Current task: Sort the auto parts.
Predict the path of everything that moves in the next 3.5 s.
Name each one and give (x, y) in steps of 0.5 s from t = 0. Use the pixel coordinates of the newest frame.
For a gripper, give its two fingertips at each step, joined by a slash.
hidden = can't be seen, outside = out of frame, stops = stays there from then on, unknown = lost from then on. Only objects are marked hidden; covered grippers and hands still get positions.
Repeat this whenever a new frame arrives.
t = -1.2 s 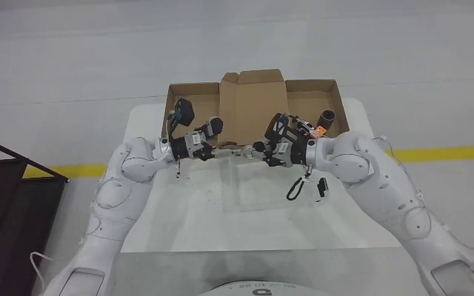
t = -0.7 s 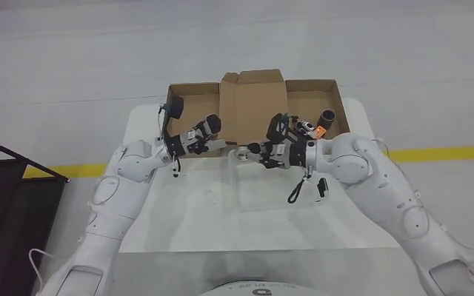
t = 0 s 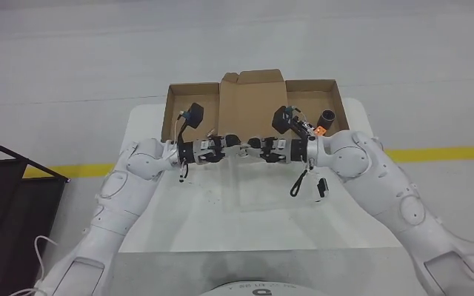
silver metal ring: (244, 151) (244, 149) (246, 149) (243, 148) (226, 136) (207, 125) (193, 121) (193, 127)
robot's left gripper: (240, 141)/(241, 148) (240, 139)/(241, 151) (244, 144)/(245, 151) (243, 145)/(243, 146) (230, 135)/(230, 136) (206, 119)/(207, 120) (192, 118)/(193, 119) (177, 107)/(200, 126)
robot's right gripper: (245, 150)/(245, 149) (246, 147)/(247, 147) (247, 149)/(247, 148) (247, 153)/(248, 148) (251, 166)/(257, 137) stops

